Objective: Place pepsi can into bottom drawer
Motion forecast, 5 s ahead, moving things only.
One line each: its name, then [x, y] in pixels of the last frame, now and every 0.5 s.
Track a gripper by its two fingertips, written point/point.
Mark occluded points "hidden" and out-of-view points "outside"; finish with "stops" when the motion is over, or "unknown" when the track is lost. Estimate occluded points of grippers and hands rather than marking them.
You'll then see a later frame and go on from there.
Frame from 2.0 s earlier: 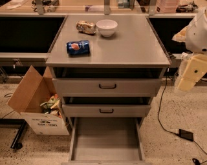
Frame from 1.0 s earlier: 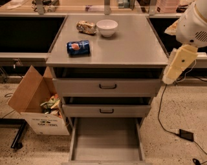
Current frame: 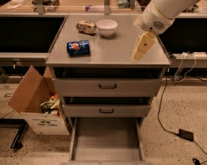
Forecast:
robot gripper: [135, 61]/[134, 24] [130, 60]/[130, 23] [123, 58]/[125, 24] [115, 57]/[118, 25] [107, 55]/[112, 27] [102, 55]/[107, 27] [99, 55]/[103, 28] [93, 56]/[97, 29] [90, 56]/[94, 30] [87, 57]/[90, 32] [83, 58]/[86, 33]

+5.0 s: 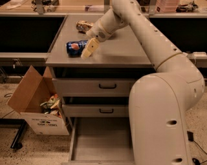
blue pepsi can: [78, 47] [78, 47] [78, 47] [74, 50] [74, 49] [84, 46] [91, 48] [91, 52] [95, 62] [98, 73] [102, 81]
robot gripper: [83, 58]/[86, 33] [81, 58]/[83, 35] [79, 58]/[81, 38] [78, 56]/[78, 43] [78, 54]/[79, 43] [87, 52]/[89, 39] [94, 54]/[96, 41] [95, 58]/[96, 44] [99, 69]/[99, 55] [104, 80]/[102, 66] [106, 88]/[105, 73]

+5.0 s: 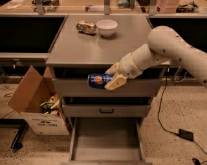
blue pepsi can: [102, 81] [105, 93] [104, 104] [103, 112] [103, 120] [102, 125] [102, 126] [101, 131] [102, 133] [102, 133] [103, 134]
robot gripper: [106, 88]/[105, 73] [109, 100]/[108, 86] [108, 110]/[107, 97] [108, 118]/[106, 105] [107, 125]/[105, 113] [107, 131]/[105, 118] [107, 131]/[104, 119] [106, 136]/[103, 124] [106, 138]/[103, 126] [106, 138]/[104, 126] [106, 140]/[104, 128]

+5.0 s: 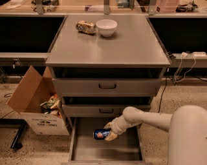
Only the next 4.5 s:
blue pepsi can: [103, 134] [102, 136] [102, 137] [101, 140] [102, 141] [103, 142] [103, 144] [103, 145] stops
robot gripper: [106, 140]/[104, 128] [106, 141]/[104, 130] [106, 142]/[104, 131] [105, 145]/[103, 134] [105, 146]/[104, 135] [106, 147]/[105, 137] [106, 149]/[106, 138] [107, 150]/[107, 137] [111, 151]/[111, 132] [114, 152]/[114, 129]

